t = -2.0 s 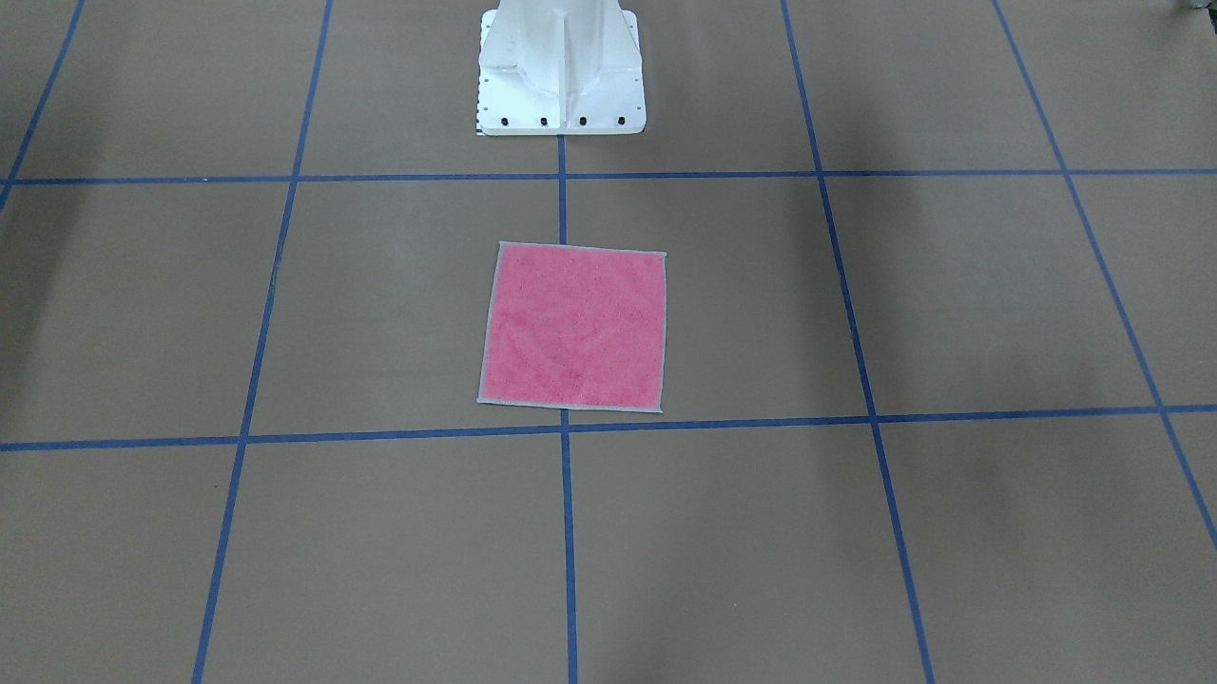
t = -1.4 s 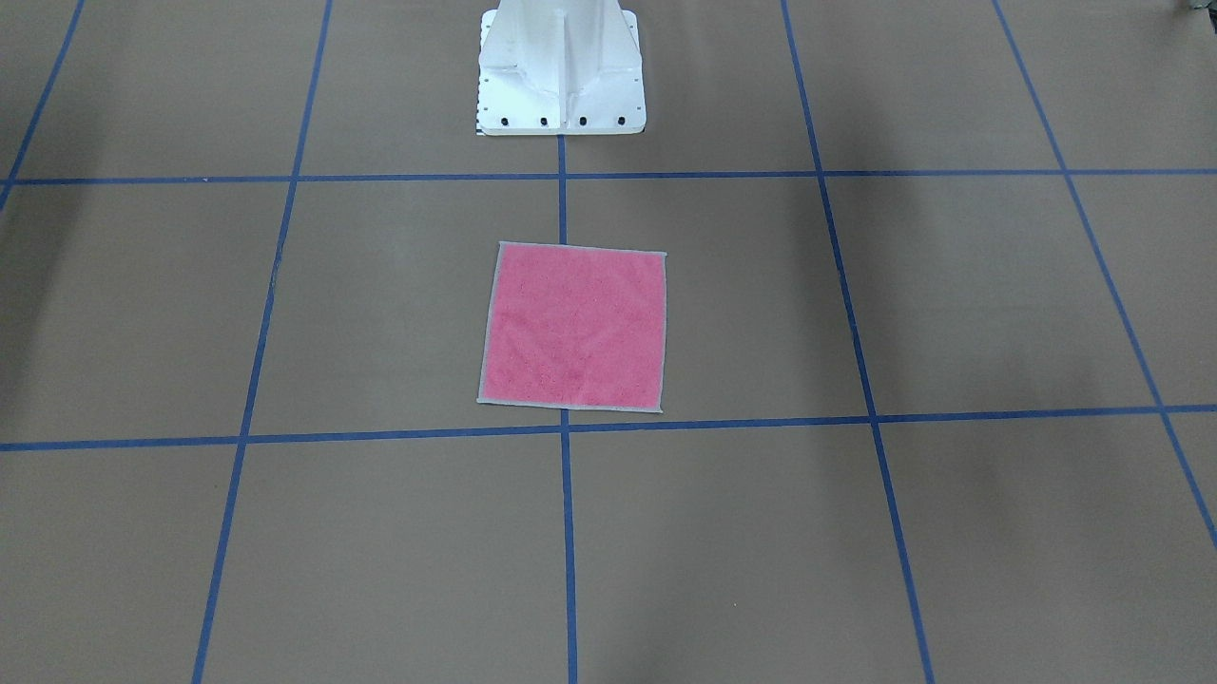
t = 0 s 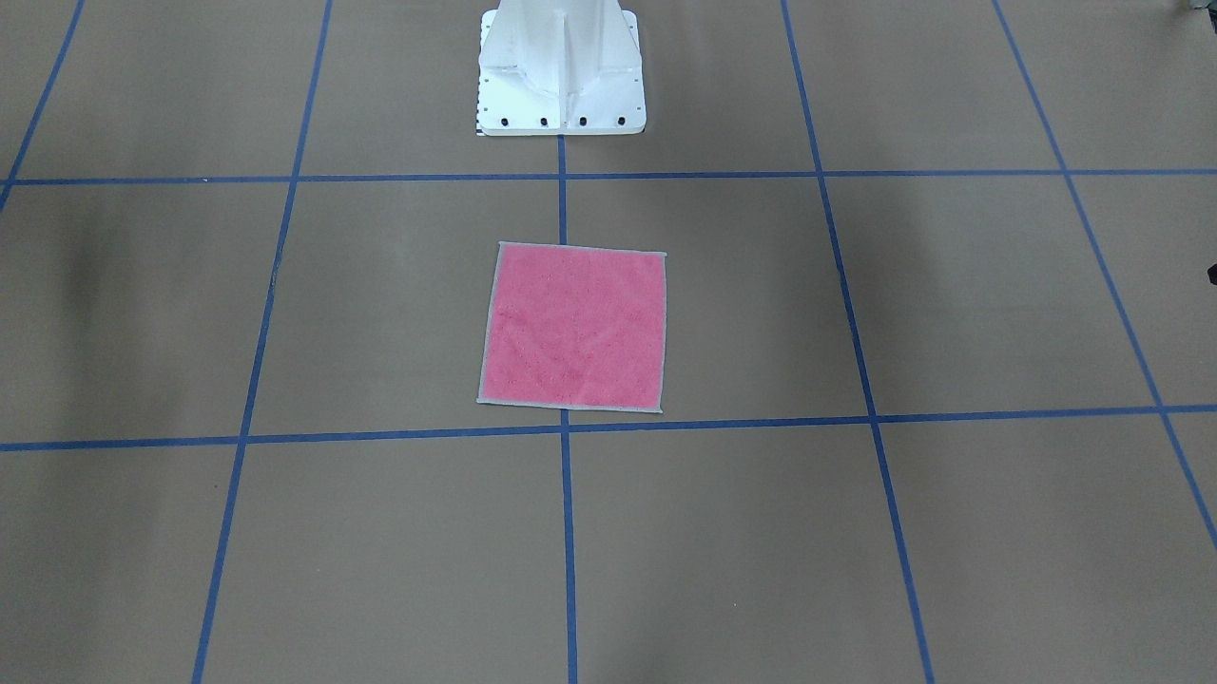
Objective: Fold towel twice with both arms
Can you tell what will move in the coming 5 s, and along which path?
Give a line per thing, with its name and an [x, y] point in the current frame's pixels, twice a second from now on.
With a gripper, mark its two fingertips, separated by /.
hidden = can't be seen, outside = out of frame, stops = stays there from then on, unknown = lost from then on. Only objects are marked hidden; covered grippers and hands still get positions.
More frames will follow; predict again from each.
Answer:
robot's left gripper: outside/[1211, 281] [1133, 323]/[1063, 288] [946, 297]/[886, 283] [797, 274]/[741, 268] [722, 252]/[669, 248] [713, 247]/[660, 244] stops
robot's right gripper: outside [171, 305]/[98, 317] [315, 259]/[254, 261] [384, 237]/[334, 230] [466, 230]/[424, 213] [517, 239]/[485, 217] [528, 258]/[496, 235] [523, 265]/[488, 241] stops

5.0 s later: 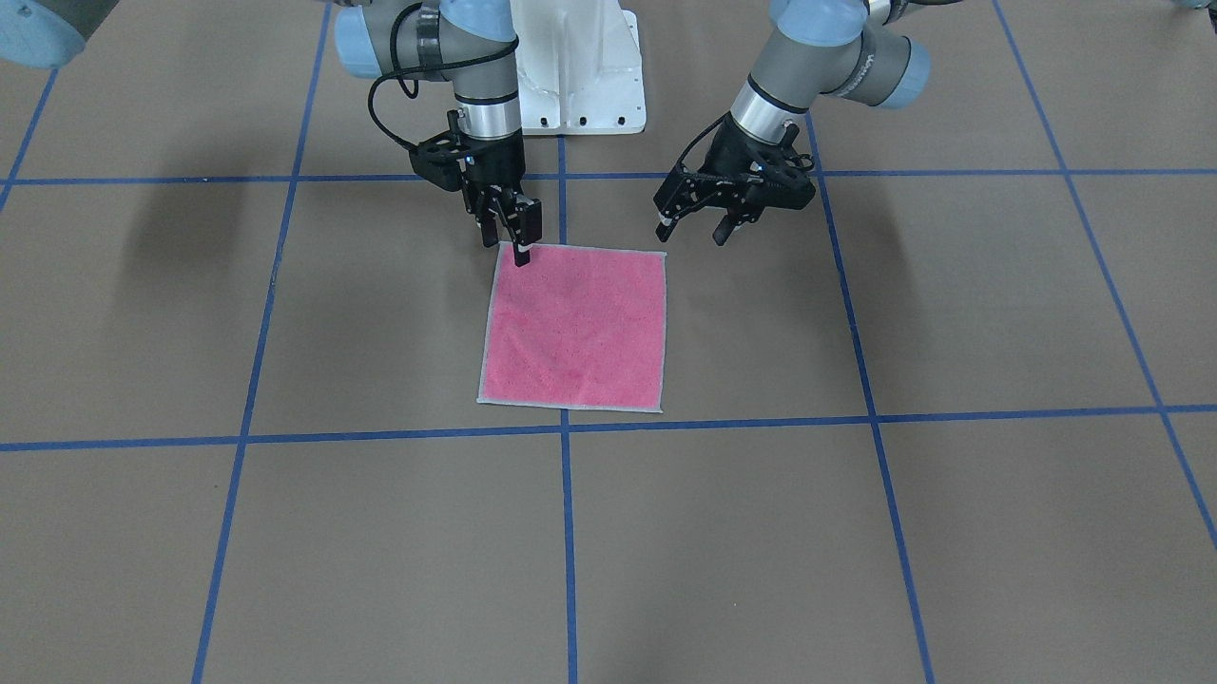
robot's left gripper: [713, 245]/[661, 241] [714, 246]/[661, 241] [714, 245]/[662, 241] [713, 245]/[661, 241] [701, 243]/[651, 241] [663, 257]/[625, 261] stops

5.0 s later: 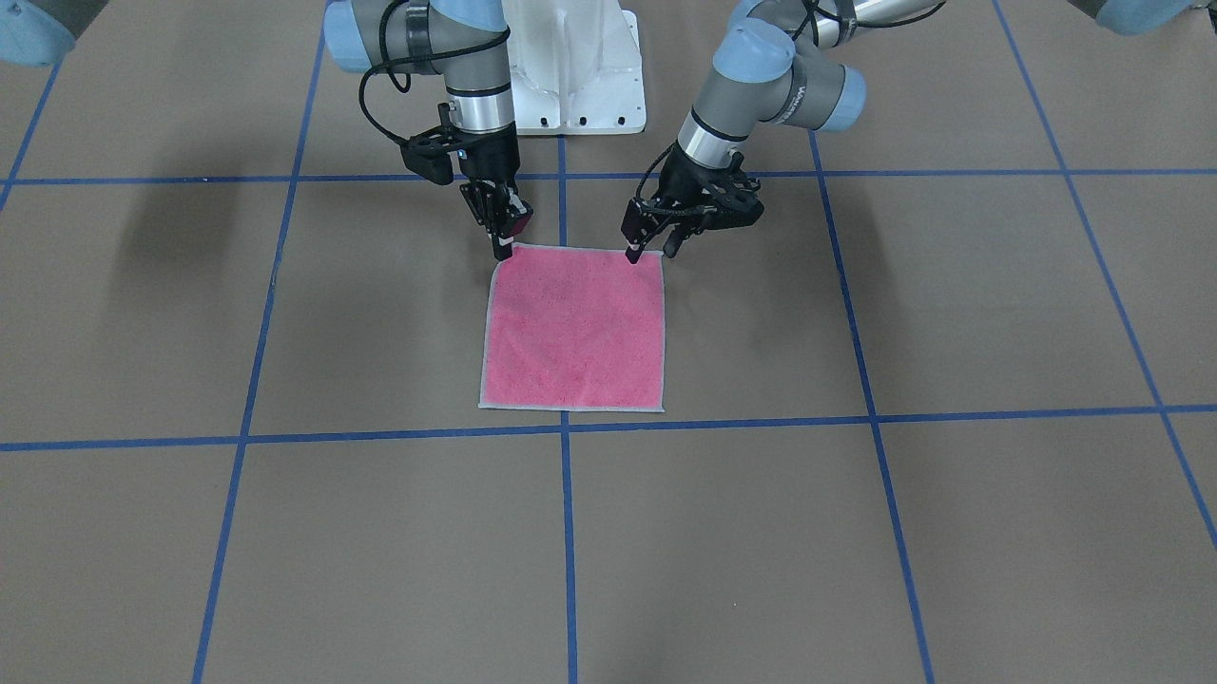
robot's left gripper: [665, 258]/[630, 263] [664, 256]/[629, 261] [662, 258]/[627, 263] [661, 259]/[626, 264] [656, 258]/[630, 262] [649, 260]/[636, 261] [657, 255]/[645, 256] [659, 252]/[647, 253] [655, 253]/[646, 254] [650, 254]/[650, 254] [645, 239]/[645, 239]

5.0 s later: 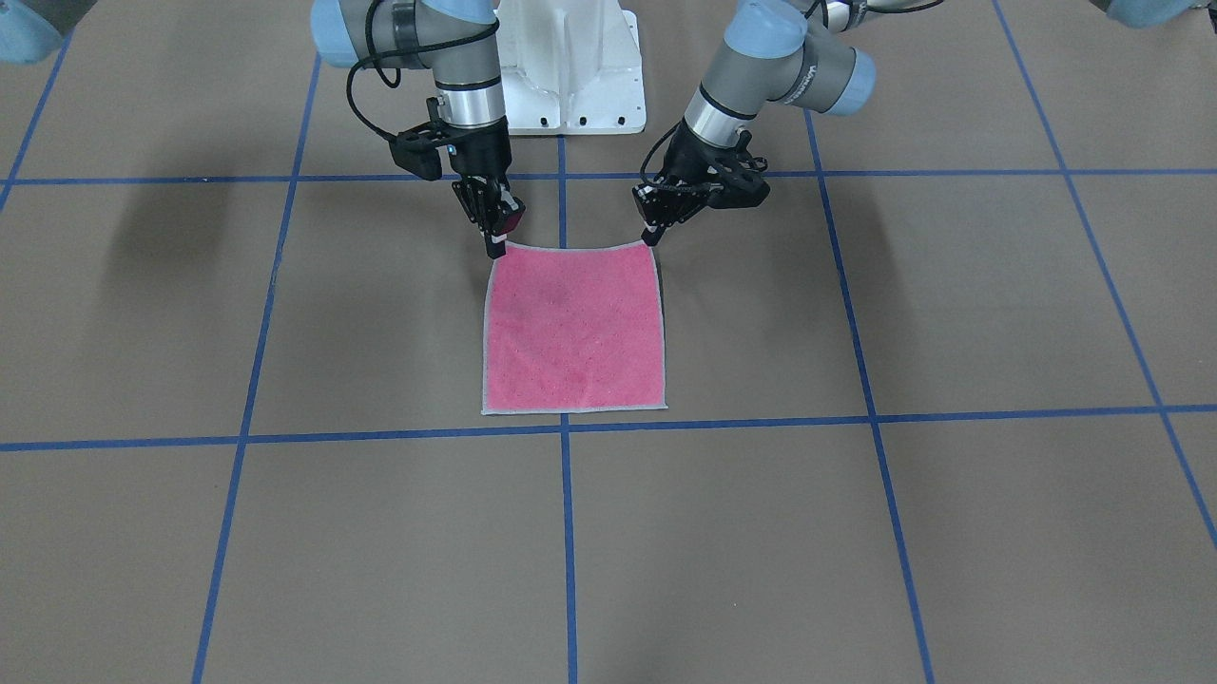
pink and grey towel: [574, 329] [567, 309] [562, 299] [561, 304] [560, 313] [560, 323] [559, 332] stops
robot's left gripper: [645, 237]/[645, 237] [639, 215]/[639, 215] [631, 215]/[630, 215] [632, 235]/[632, 235] [633, 268]/[633, 268] [637, 294]/[637, 294] [639, 305]/[639, 305] [636, 311]/[636, 311] [636, 318]/[636, 318] [638, 322]/[638, 322] [642, 323]/[629, 325]
robot's right gripper: [494, 246]/[494, 246] [494, 211]/[494, 211] [481, 235]/[481, 235] [471, 263]/[471, 263] [472, 278]/[472, 278] [463, 291]/[463, 291] [461, 302]/[461, 302] [463, 316]/[463, 316] [460, 321]/[460, 321] [460, 326]/[460, 326] [469, 336]/[460, 330]

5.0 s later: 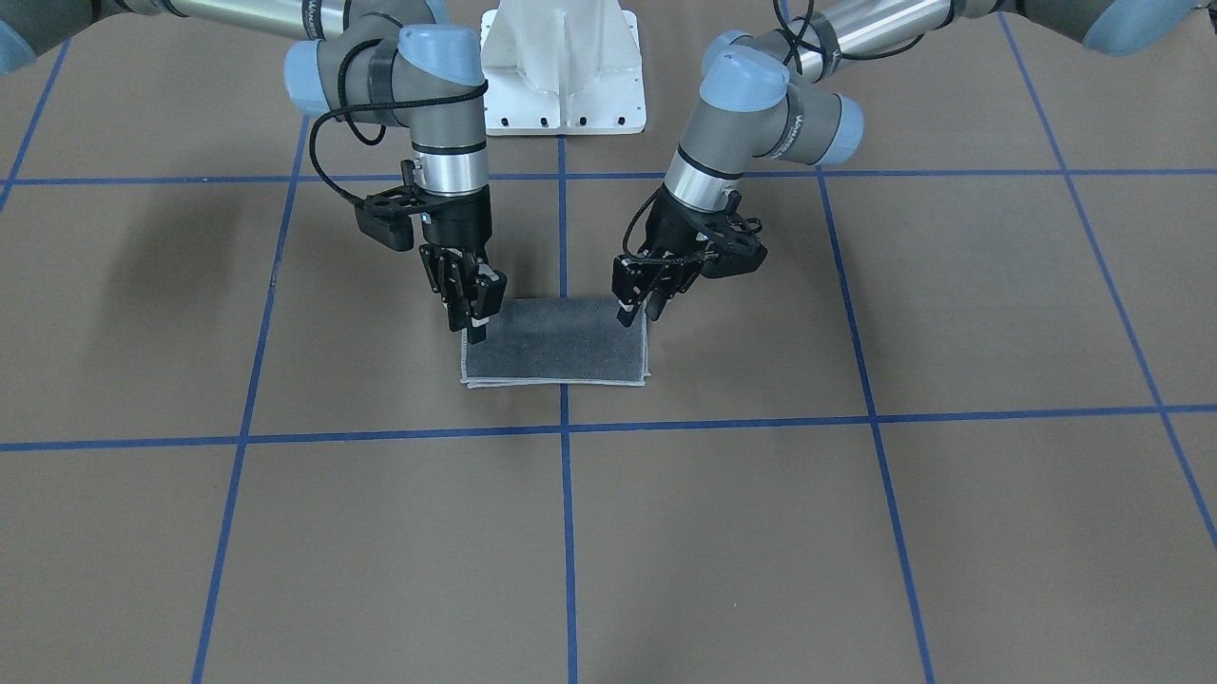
robot's left gripper: [644, 322]/[627, 326] [657, 317]/[614, 325] [665, 307]/[613, 312] [674, 304]/[628, 312] [669, 298]/[632, 311] [662, 298]/[628, 311] [647, 301]/[622, 312] [647, 302]/[622, 313] [642, 305]/[624, 313] stops
robot's right gripper: [472, 338]/[460, 330] [487, 349]/[443, 323] [433, 367]/[375, 342] [332, 380]/[260, 366] [130, 385]/[39, 394] outside outside outside stops

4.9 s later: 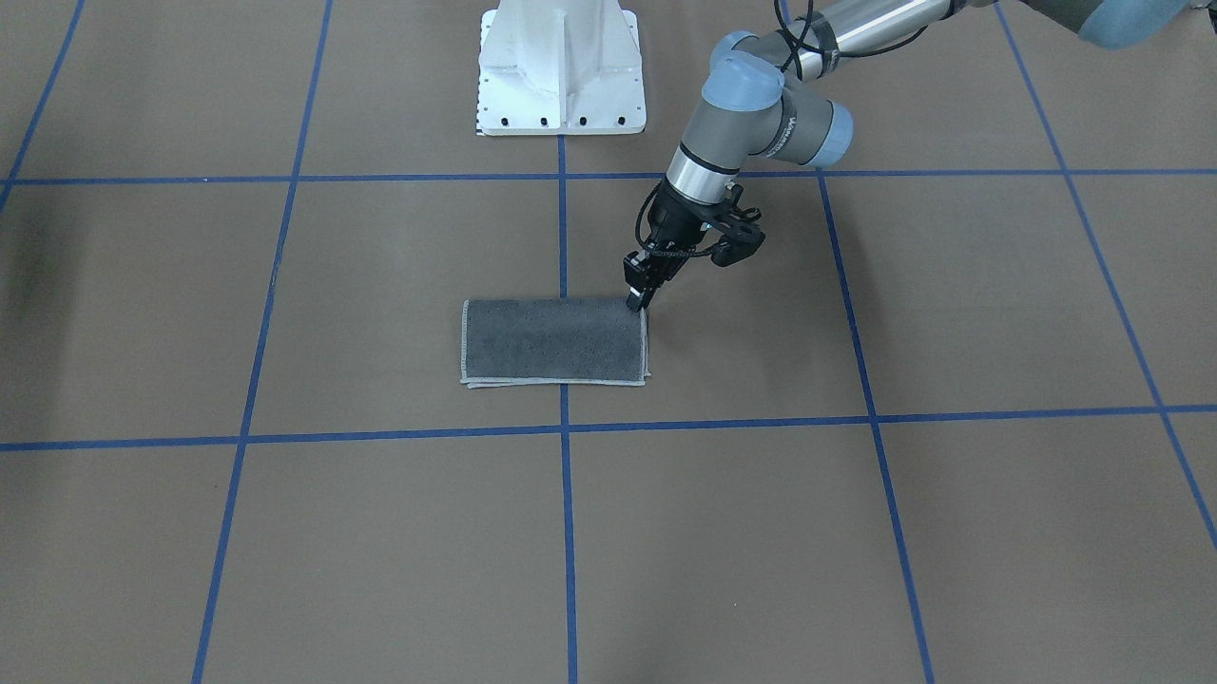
pink and grey towel: [555, 340] [568, 334] [572, 331] [561, 333] [549, 335] [537, 337] [523, 340] [520, 344] stops
robot's left gripper: [638, 309]/[630, 312] [637, 303]/[636, 304] [660, 286]/[659, 287] [633, 293]/[632, 293] [572, 298]/[572, 298] [527, 302]/[526, 302] [505, 303]/[504, 303] [495, 316]/[494, 316] [480, 330]/[478, 330] [473, 335]/[471, 335] [485, 325]/[442, 335]

